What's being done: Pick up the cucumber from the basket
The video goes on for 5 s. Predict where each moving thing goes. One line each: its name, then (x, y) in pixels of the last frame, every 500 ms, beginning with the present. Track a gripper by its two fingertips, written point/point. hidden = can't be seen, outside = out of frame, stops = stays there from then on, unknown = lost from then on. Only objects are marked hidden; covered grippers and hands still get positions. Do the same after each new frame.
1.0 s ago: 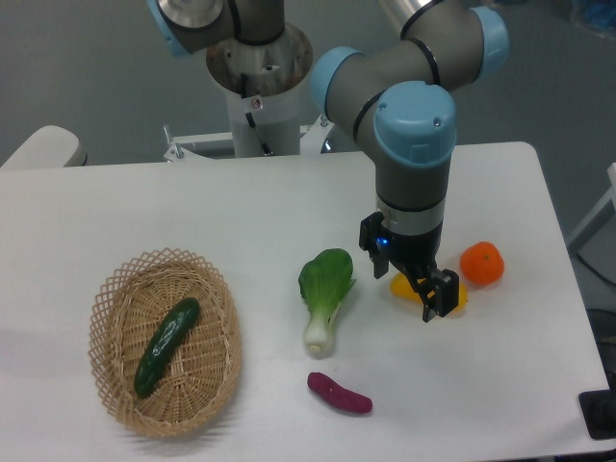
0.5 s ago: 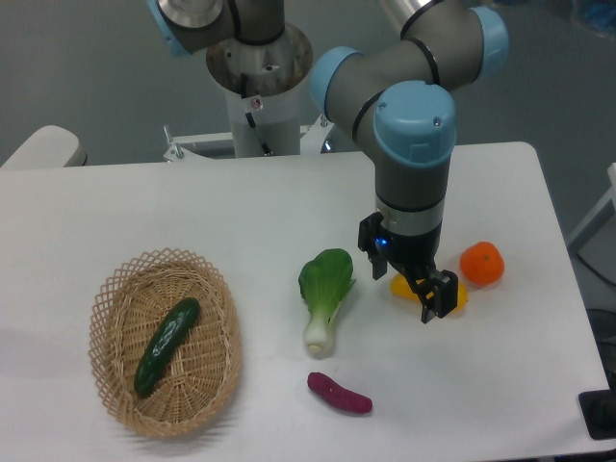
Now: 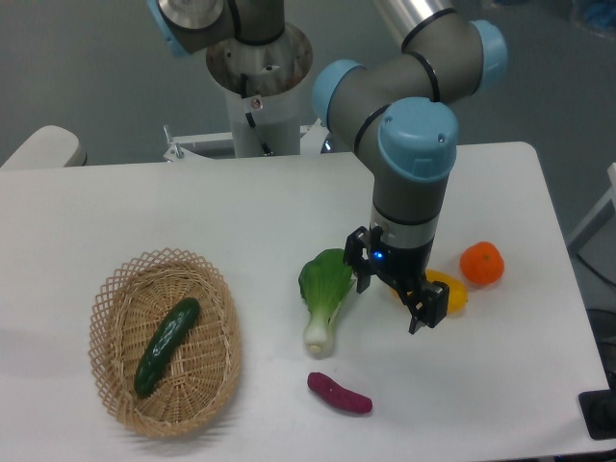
green cucumber: (166, 346) (166, 346) (166, 346) (166, 346) (166, 346) (166, 346) (166, 346) (166, 347) (174, 352) (235, 357) (298, 356)
gripper: (413, 329)/(365, 291) (410, 341)/(361, 306) (393, 339)/(341, 310) (301, 331)/(246, 315) (220, 313)/(169, 299) (198, 329)/(151, 310) (195, 337)/(149, 317) (184, 338)/(161, 328) (176, 341)/(168, 337) (236, 351)/(227, 345) (364, 338)/(355, 330)

